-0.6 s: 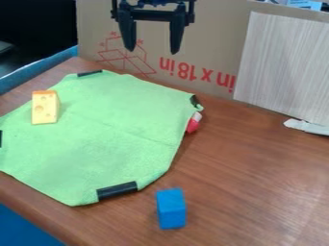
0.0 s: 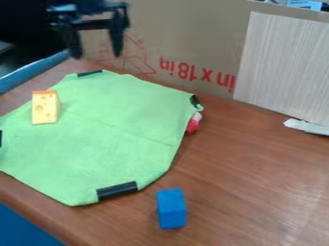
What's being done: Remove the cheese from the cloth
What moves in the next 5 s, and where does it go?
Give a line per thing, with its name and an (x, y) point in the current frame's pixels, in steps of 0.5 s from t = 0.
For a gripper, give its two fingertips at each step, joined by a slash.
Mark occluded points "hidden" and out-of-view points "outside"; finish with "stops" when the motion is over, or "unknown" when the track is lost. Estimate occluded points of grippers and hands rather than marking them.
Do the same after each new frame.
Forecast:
yellow cheese wedge: (46, 107) (46, 107) (46, 107) (46, 107) (46, 106) (46, 106) (46, 106) (68, 112) (91, 118) (129, 133) (176, 153)
black robot gripper: (78, 59)/(117, 57) (60, 73)/(98, 69) (42, 87)/(79, 82) (29, 100)/(64, 93) (30, 105)/(63, 99) (31, 110)/(62, 104) (32, 115)/(62, 110) (55, 119)/(86, 119) (77, 123)/(110, 128) (114, 135)/(148, 143) (161, 153)/(194, 162)

